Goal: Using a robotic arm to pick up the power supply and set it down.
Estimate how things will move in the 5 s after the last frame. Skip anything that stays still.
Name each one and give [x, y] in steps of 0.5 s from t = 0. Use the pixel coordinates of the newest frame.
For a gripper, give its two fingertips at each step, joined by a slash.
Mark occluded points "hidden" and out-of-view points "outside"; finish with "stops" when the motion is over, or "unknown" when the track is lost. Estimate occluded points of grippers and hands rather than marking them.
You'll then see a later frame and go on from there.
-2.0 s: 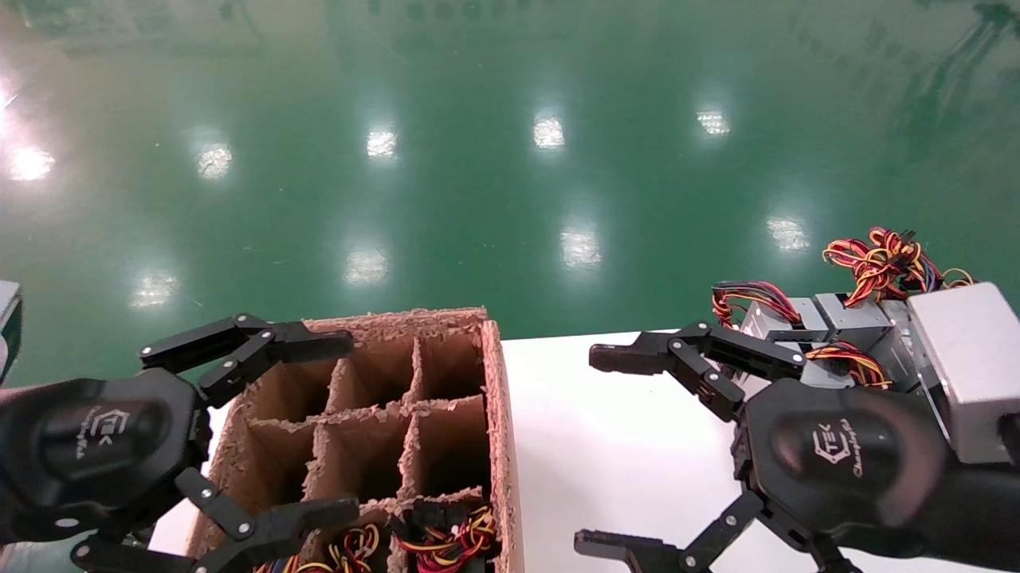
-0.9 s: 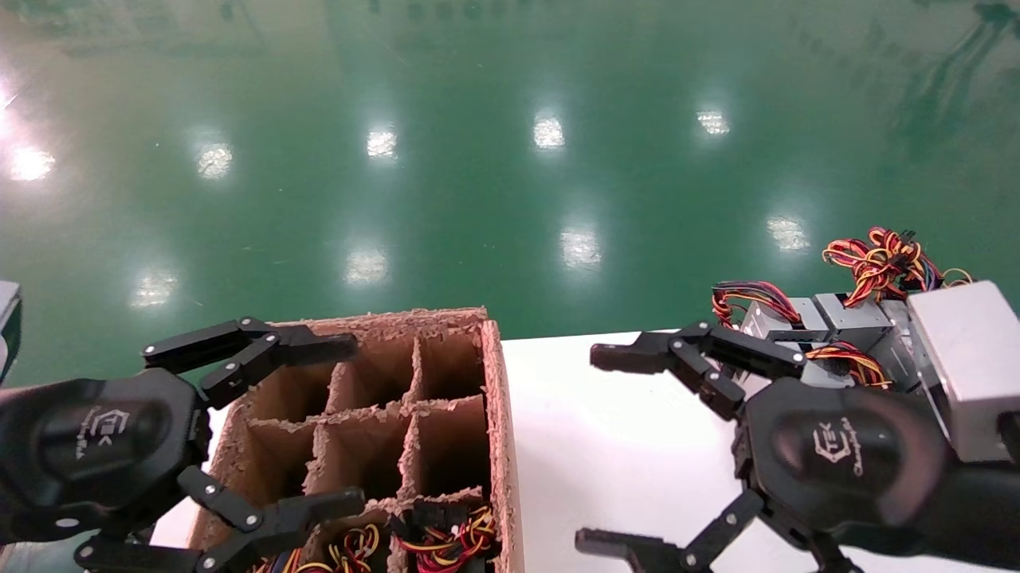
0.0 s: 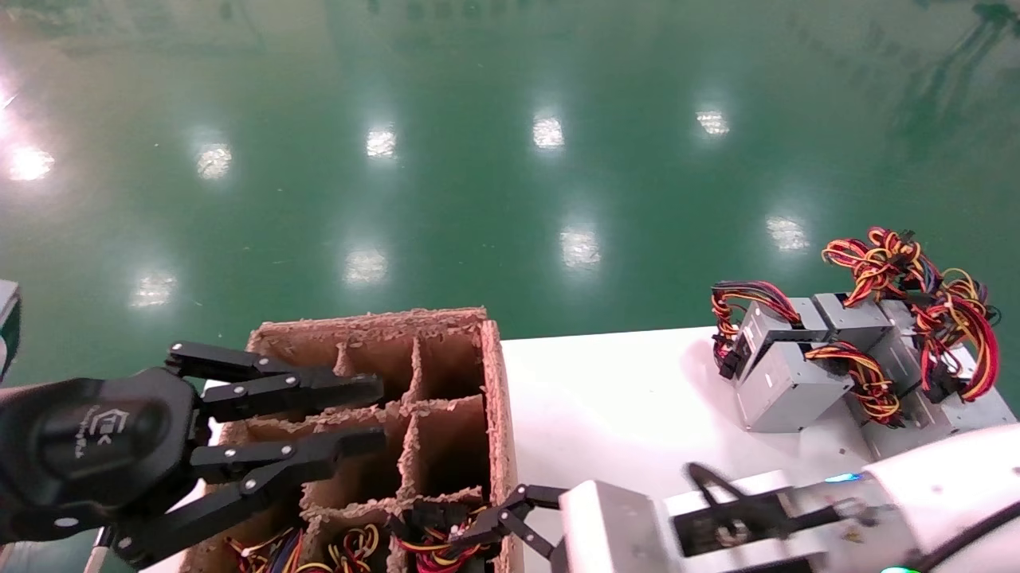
gray power supply with colored wires: hidden hidden hidden hidden hidden hidden [398, 536] [539, 403] [792, 296] [900, 357] [905, 366]
robot's left gripper: [380, 447]/[378, 388] [383, 424]/[382, 408] stops
robot's right gripper: outside/[475, 560] outside outside outside outside outside outside/[430, 558] [655, 252]/[652, 236] [900, 168]/[900, 162] [977, 252]/[980, 250] [1009, 278]/[1013, 277]

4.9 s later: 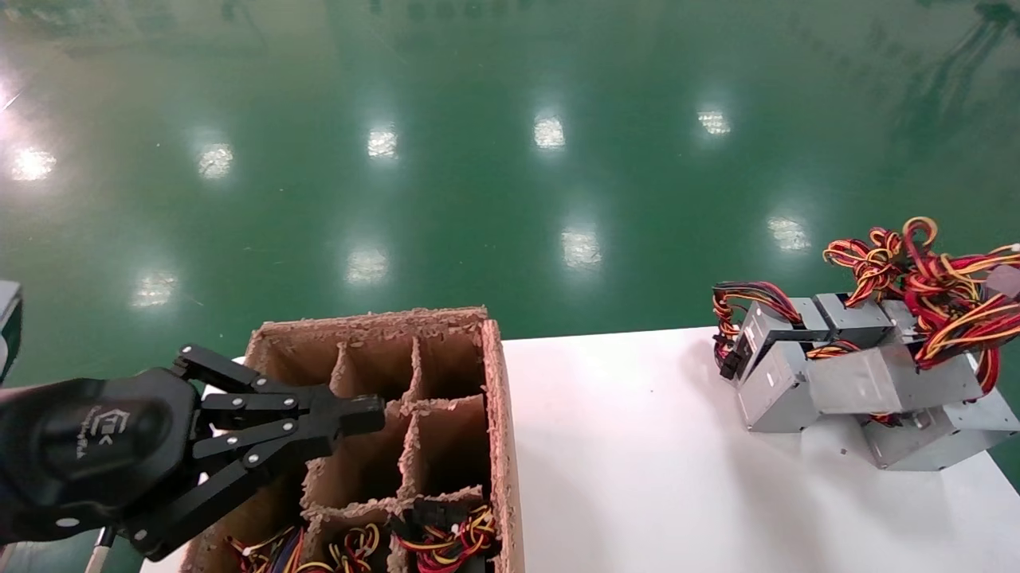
gray power supply with colored wires: [908, 360] [889, 393] [896, 414] [883, 426] [875, 418] [851, 412] [842, 413] [834, 413] stops
robot's right gripper: [1004, 277]/[1008, 276] [1015, 296]/[1018, 295] [1003, 333]/[1007, 333] [1001, 353]/[1006, 354] [962, 346]/[968, 347] [913, 336]/[919, 337] [894, 330]/[900, 331] [879, 337]/[885, 338] [882, 332]/[892, 331] [874, 296]/[902, 290] [821, 262]/[863, 241]

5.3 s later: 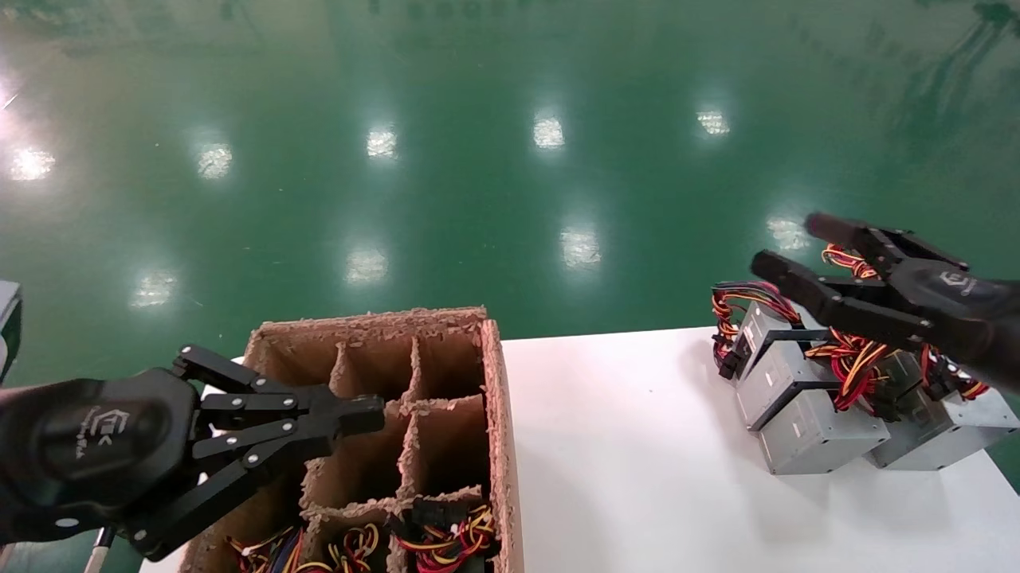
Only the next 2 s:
robot's left gripper: [384, 420]/[383, 412] [383, 423]/[383, 409] [381, 446]/[378, 389] [367, 484]/[364, 362] [355, 504]/[353, 350]
robot's right gripper: [777, 268]/[817, 235] [705, 304]/[736, 246] [647, 388]/[668, 293] [612, 507]/[620, 369] [607, 534]/[612, 387]

